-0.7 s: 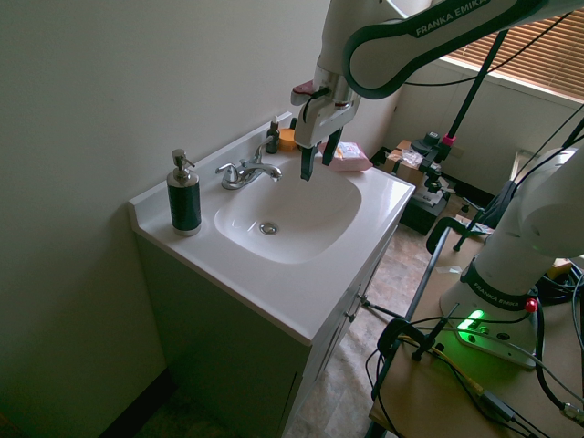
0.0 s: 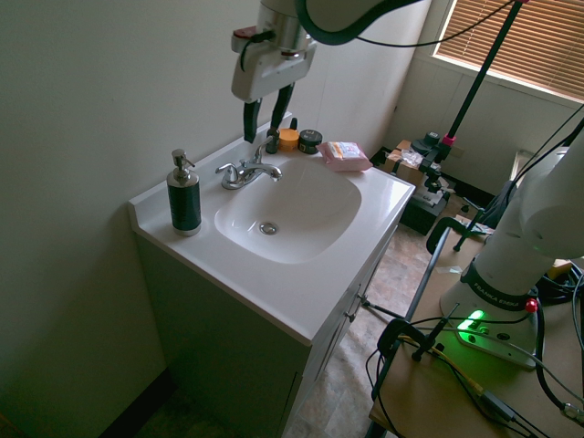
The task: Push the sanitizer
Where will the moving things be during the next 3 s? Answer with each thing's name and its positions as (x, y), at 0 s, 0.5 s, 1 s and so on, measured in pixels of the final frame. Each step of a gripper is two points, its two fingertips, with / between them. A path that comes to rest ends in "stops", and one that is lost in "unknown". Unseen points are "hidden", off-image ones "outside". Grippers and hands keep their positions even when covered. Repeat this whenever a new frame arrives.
robot gripper: (250, 142)/(273, 129) (185, 130)/(213, 116) (180, 137)/(197, 128) (179, 145)/(184, 142) (180, 154)/(182, 152) (180, 161)/(182, 159) (174, 162)/(177, 161)

